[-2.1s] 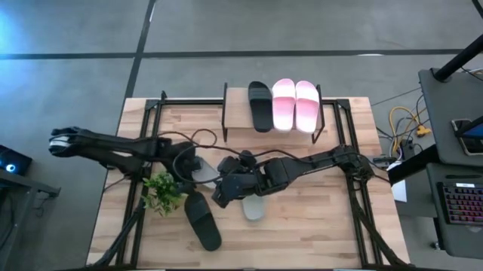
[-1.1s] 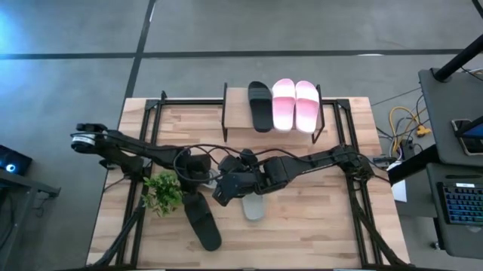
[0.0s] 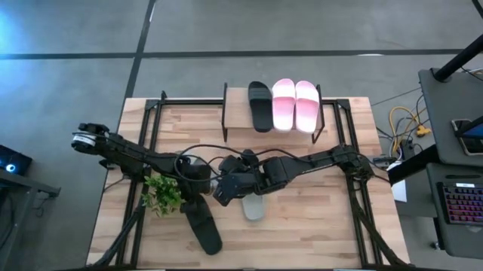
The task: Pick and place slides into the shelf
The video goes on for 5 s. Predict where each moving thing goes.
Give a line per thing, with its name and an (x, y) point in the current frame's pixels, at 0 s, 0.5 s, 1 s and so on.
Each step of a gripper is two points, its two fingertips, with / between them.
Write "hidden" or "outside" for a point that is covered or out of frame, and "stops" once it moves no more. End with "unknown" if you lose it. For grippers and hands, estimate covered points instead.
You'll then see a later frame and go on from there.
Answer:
black slide sandal: (203, 224) (205, 225) (216, 207) (223, 176) (225, 147) (220, 154) (214, 170) stops
robot's left gripper: (201, 210)/(200, 217) (202, 215)/(202, 215) (209, 203)/(209, 203) (207, 167)/(207, 167) (218, 133)/(218, 133) (208, 162)/(208, 162) (207, 158)/(207, 162) (192, 148)/(192, 159) (155, 138)/(157, 147) (144, 137)/(146, 144) (147, 136)/(150, 144)
robot's right gripper: (218, 178)/(226, 168) (218, 178)/(226, 168) (219, 162)/(229, 154) (241, 139)/(253, 132) (256, 148)/(266, 144) (257, 152)/(266, 147) (258, 158)/(267, 153) (235, 174)/(238, 164) (223, 172)/(222, 163) (217, 169)/(215, 161) (215, 169)/(214, 165)

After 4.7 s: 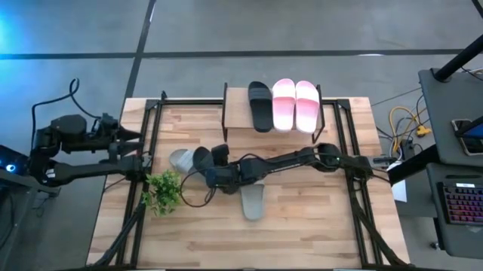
black slide sandal: (216, 170) (216, 170) (206, 159) (226, 114) (238, 104) (242, 107) (244, 104) stops
wooden shoe shelf with black frame: (272, 111) (272, 111) (272, 111) (272, 111) (273, 111) (275, 111) (279, 111) stops
black slide sandal: (260, 107) (260, 107) (260, 107) (260, 107) (261, 107) (263, 105) (267, 103) stops
pink slide sandal: (306, 107) (306, 107) (306, 107) (306, 107) (307, 107) (309, 106) (313, 105) stops
robot's right gripper: (216, 167)/(215, 159) (215, 167)/(215, 166) (207, 148)/(207, 148) (233, 105)/(233, 105) (242, 95)/(242, 95) (247, 97)/(247, 97) (249, 93)/(249, 93) (249, 97)/(249, 97) (246, 99)/(248, 96) (243, 104)/(246, 100) (243, 105)/(246, 100)

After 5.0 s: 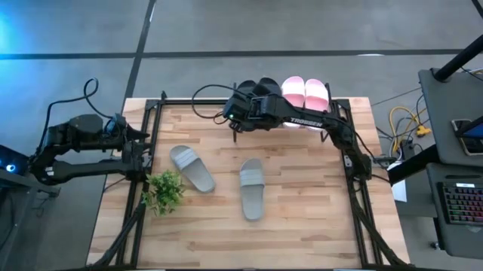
grey slide sandal: (252, 189) (252, 189) (252, 189) (252, 189) (252, 189) (253, 186) (259, 169) (261, 164) (261, 168) (262, 164) (262, 163)
robot's right gripper: (243, 105)/(246, 100) (256, 155)/(259, 151) (260, 188)/(263, 183) (260, 190)/(264, 180) (251, 182)/(254, 173) (256, 169)/(256, 169) (263, 146)/(264, 146) (264, 149)/(266, 143) (265, 159)/(267, 152) (268, 154)/(270, 146) (268, 161)/(271, 151)

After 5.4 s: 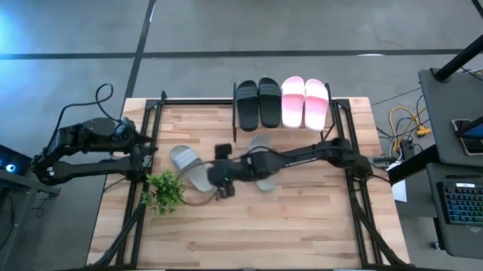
grey slide sandal: (192, 169) (192, 169) (192, 169) (193, 168) (193, 168) (194, 167) (195, 166) (193, 167) (202, 194) (216, 218) (243, 221)
robot's left gripper: (155, 140)/(159, 148) (169, 146)/(175, 155) (180, 149)/(186, 159) (184, 155)/(191, 165) (188, 156)/(194, 167) (191, 153)/(194, 160) (194, 153)/(194, 154) (193, 151)/(193, 151) (214, 182)/(214, 182) (229, 206)/(229, 206) (252, 205)/(252, 205)
robot's right gripper: (213, 175)/(212, 164) (224, 155)/(228, 143) (242, 153)/(247, 143) (244, 151)/(249, 141) (245, 151)/(250, 141) (245, 151)/(250, 141) (245, 152)/(250, 142) (245, 152)/(250, 142) (252, 178)/(259, 168) (281, 235)/(288, 225) (324, 269)/(332, 259)

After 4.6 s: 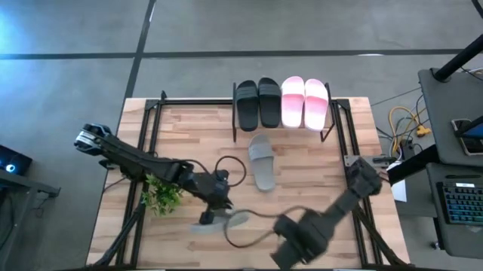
grey slide sandal: (220, 222) (249, 221) (278, 212) (282, 201) (286, 198) (290, 196) (294, 193) (294, 193) (291, 193) stops
robot's left gripper: (233, 207)/(233, 207) (260, 205)/(260, 205) (292, 193)/(292, 193) (293, 184)/(293, 187) (293, 176)/(293, 191) (253, 184)/(252, 199) (213, 185)/(216, 198) (207, 183)/(211, 194) stops
robot's right gripper: (290, 243)/(298, 233) outside/(340, 264) outside outside/(365, 269) outside/(365, 269) (322, 264)/(331, 257) (317, 224)/(322, 222) (316, 200)/(316, 200) (307, 186)/(307, 185) (314, 187)/(314, 187) (298, 234)/(298, 234)

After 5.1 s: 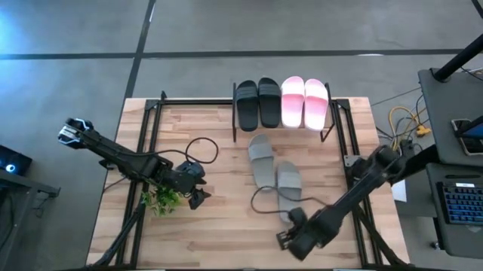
grey slide sandal: (262, 163) (262, 163) (262, 163) (262, 163) (262, 163) (262, 163) (262, 162) (263, 161) (266, 155) stops
grey slide sandal: (289, 193) (288, 183) (286, 166) (283, 154) (283, 154) (283, 154) (283, 154) (284, 153) (288, 149) stops
robot's left gripper: (208, 183)/(212, 194) (208, 183)/(212, 195) (207, 184)/(211, 195) (207, 184)/(211, 195) (215, 188)/(219, 199) (229, 190)/(235, 201) (241, 175)/(247, 186) (251, 162)/(258, 173) (252, 150)/(260, 160) (252, 146)/(260, 155) (244, 159)/(251, 170)
robot's right gripper: (293, 238)/(293, 238) (292, 230)/(292, 230) (293, 197)/(293, 196) (284, 183)/(284, 183) (282, 196)/(282, 196) (291, 195)/(291, 195) (291, 196)/(292, 196) (292, 196)/(292, 196) (292, 196)/(292, 196) (293, 196)/(293, 196) (288, 200)/(289, 200)

